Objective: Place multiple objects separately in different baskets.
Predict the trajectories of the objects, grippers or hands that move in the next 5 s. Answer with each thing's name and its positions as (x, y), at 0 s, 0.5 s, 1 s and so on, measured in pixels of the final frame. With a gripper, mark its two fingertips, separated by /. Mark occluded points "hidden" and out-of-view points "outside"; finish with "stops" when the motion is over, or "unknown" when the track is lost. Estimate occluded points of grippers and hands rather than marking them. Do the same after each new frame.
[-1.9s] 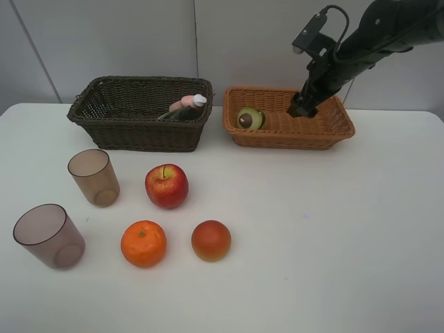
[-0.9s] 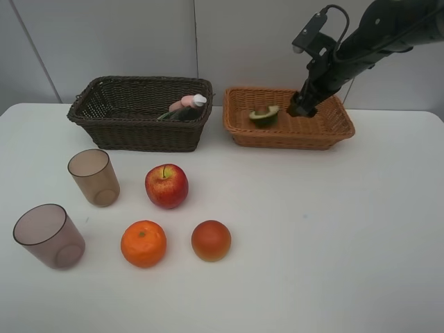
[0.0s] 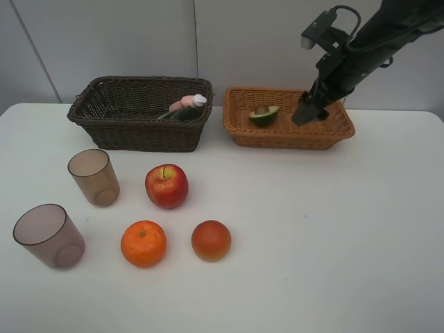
round brown bun: (211, 241) (211, 241) (211, 241) (211, 241) (211, 241) (211, 241) (211, 241) (211, 241) (210, 242) (210, 244) (203, 216)
black robot gripper: (296, 123)/(321, 120) (284, 150)/(316, 144) (252, 206)/(289, 203) (224, 226)/(258, 226) (196, 246)/(230, 248) (196, 254)/(225, 256) (197, 258)/(222, 260) (198, 260)/(223, 262) (207, 262)/(229, 253) (208, 263)/(230, 254) (199, 228)/(227, 217)

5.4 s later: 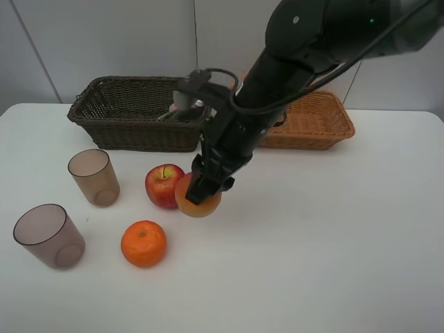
round brown bun: (198, 194) (255, 117) (302, 89) (309, 84) (306, 89) (301, 109) (310, 107) stops
black robot gripper: (192, 201)/(225, 189) (252, 121)/(278, 112) (298, 95)/(320, 92) (304, 90)/(324, 89) (301, 89)/(321, 89) (295, 90)/(316, 92) (292, 91)/(314, 92) (280, 102)/(302, 101) (232, 123)/(257, 120) (175, 165)/(202, 160) (159, 183)/(185, 181)

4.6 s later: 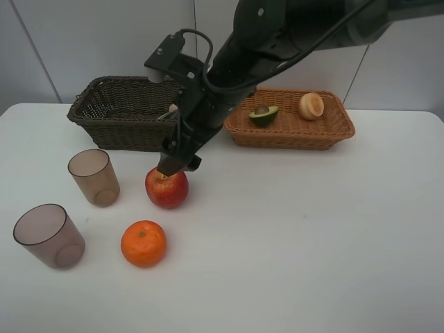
red apple: (166, 186) (166, 186) (166, 186) (166, 186) (167, 186) (167, 184) (170, 177) (208, 130) (255, 107) (297, 88) (296, 90)
black robot gripper: (164, 173)/(191, 169) (158, 186)/(183, 183) (154, 197)/(176, 196) (154, 204)/(173, 204) (157, 205)/(175, 204) (157, 202)/(177, 200) (158, 196)/(181, 192) (198, 148)/(227, 140) (245, 122)/(270, 118) (286, 99)/(309, 98) (285, 102)/(307, 100)

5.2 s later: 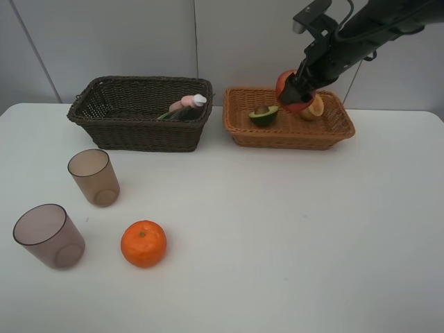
avocado half: (264, 116) (251, 110) (250, 110) (249, 111) hidden (248, 111) (248, 111) hidden hidden hidden hidden
red apple: (296, 91) (274, 119) (269, 119) (264, 119) (264, 119) (264, 119) (264, 119) (264, 119) (264, 119) hidden hidden
black robot gripper: (284, 103)/(307, 101) (280, 100)/(302, 100) (276, 100)/(299, 98) (271, 100)/(297, 97) (231, 132)/(260, 122) (177, 172)/(206, 163) (140, 221)/(167, 214) (131, 251)/(153, 245) (131, 260)/(150, 255) stops

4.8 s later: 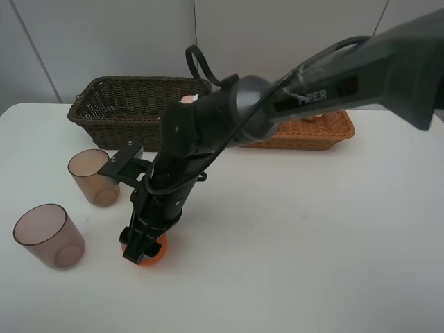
orange: (144, 243) (145, 243) (146, 243) (142, 232) (179, 194) (241, 145) (289, 112) (311, 97) (320, 92) (318, 97) (316, 100)
black robot gripper: (131, 262)/(153, 255) (133, 262)/(154, 256) (134, 263)/(155, 256) (131, 252)/(153, 243) (171, 210)/(195, 196) (232, 156)/(256, 143) (279, 119)/(301, 112) (300, 104)/(321, 99) (309, 99)/(328, 94) (307, 103)/(327, 99) (305, 105)/(324, 101)

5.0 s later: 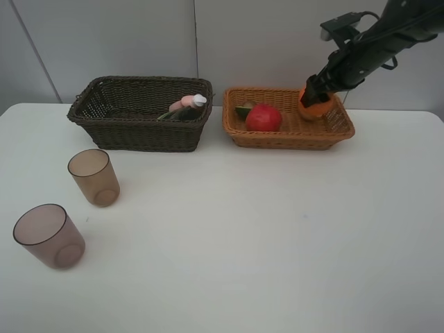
orange: (316, 100) (298, 124) stops
black robot gripper: (305, 105)/(324, 101) (301, 101)/(319, 99) (301, 99)/(318, 97) (292, 103)/(312, 98) (322, 101)/(347, 89) (384, 126)/(411, 120) outside outside outside outside outside

